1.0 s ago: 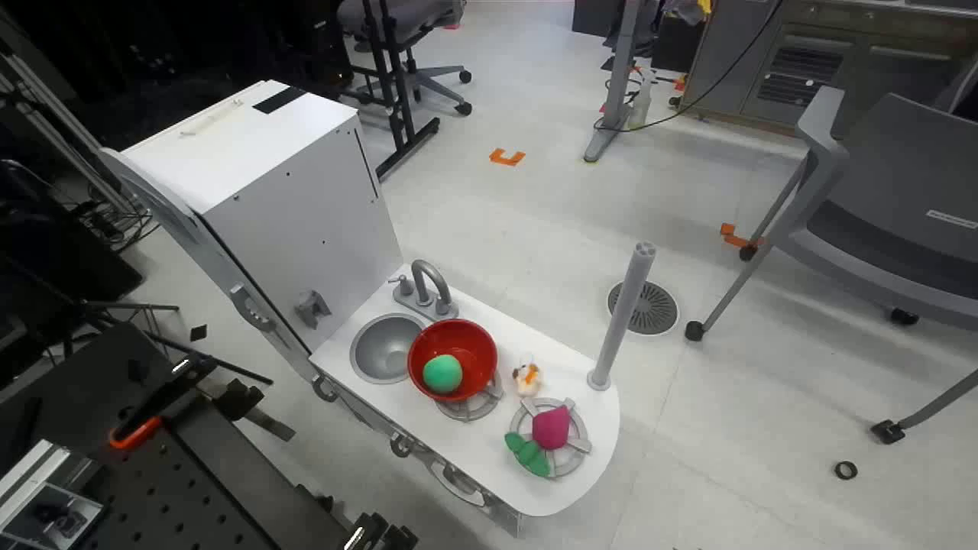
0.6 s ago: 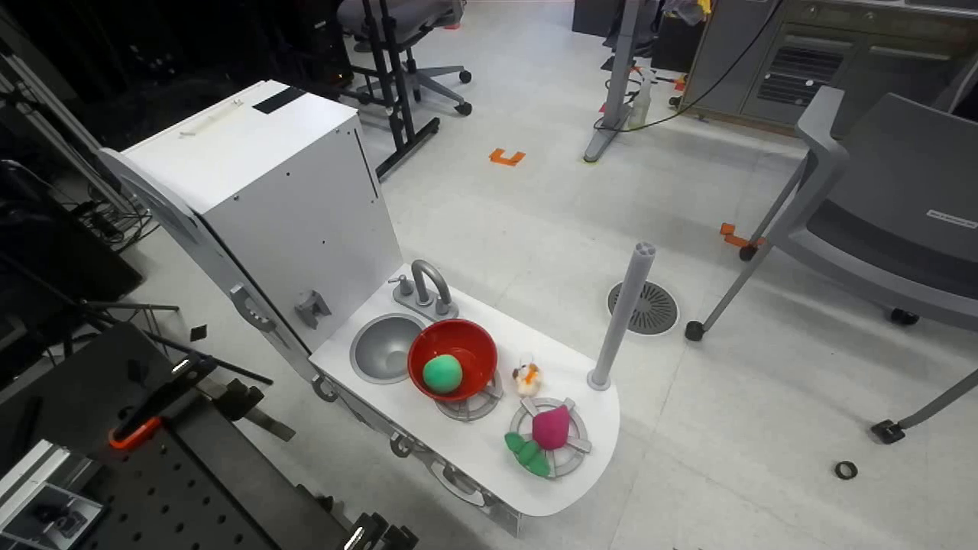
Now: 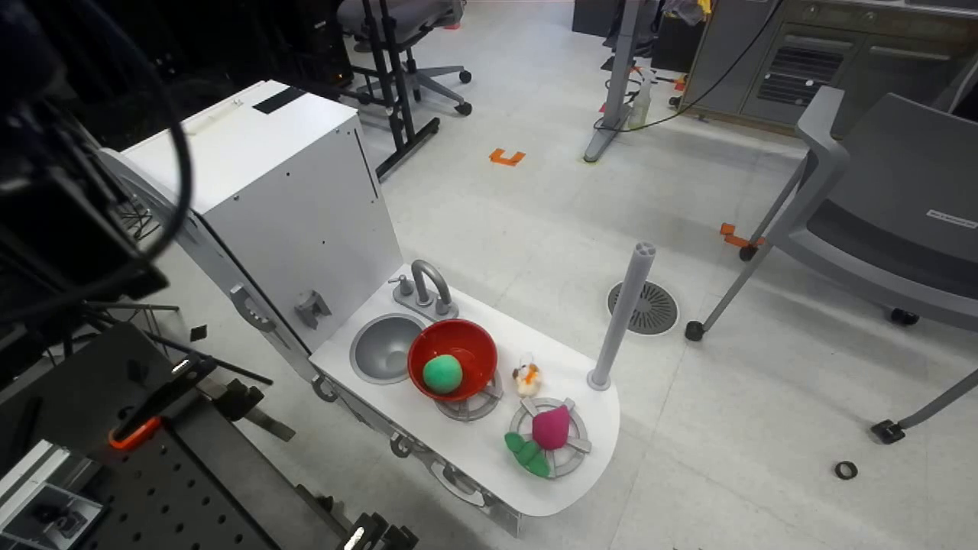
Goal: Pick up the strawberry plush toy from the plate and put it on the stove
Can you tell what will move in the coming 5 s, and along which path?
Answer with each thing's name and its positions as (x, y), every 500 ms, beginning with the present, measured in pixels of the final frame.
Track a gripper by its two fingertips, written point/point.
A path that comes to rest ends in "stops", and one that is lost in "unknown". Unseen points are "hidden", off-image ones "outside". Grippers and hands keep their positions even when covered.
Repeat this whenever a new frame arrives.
pink strawberry plush toy with green leaves: (541, 437) (541, 437) (541, 437) (541, 437) (541, 438) (543, 442) (547, 448) (533, 428) (487, 419) (446, 467) (459, 462)
gripper: (154, 288)/(120, 210) (374, 340)/(342, 273) (495, 398)/(472, 338) (538, 430)/(523, 378) (552, 458)/(539, 410) (572, 453)/(563, 423) (563, 467)/(562, 466) (545, 443)/(545, 442) (497, 424)/(497, 424) (467, 461)/(467, 460) (488, 465)/(488, 465)

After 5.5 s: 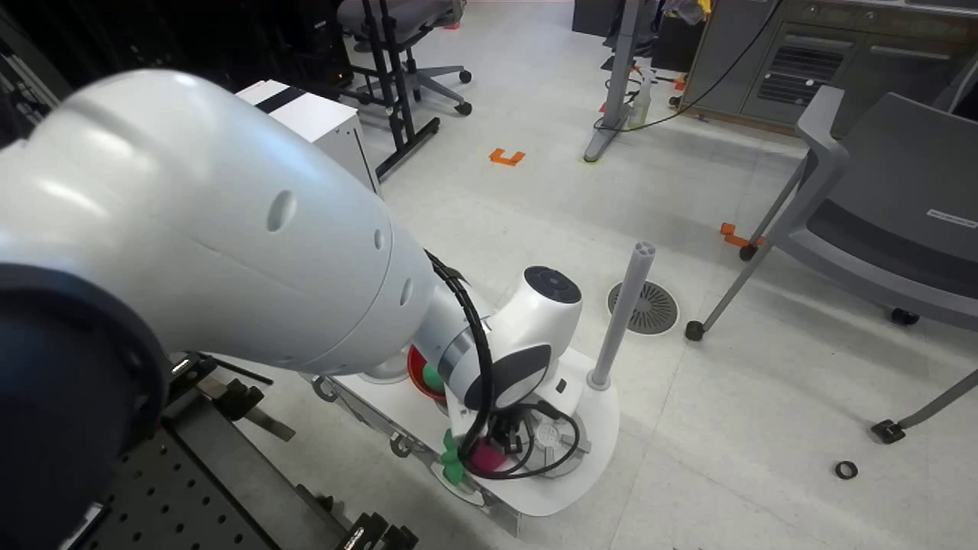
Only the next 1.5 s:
gripper: (492, 445)/(492, 445) (486, 442)/(481, 422) (495, 444)/(486, 397) (489, 452)/(481, 397)

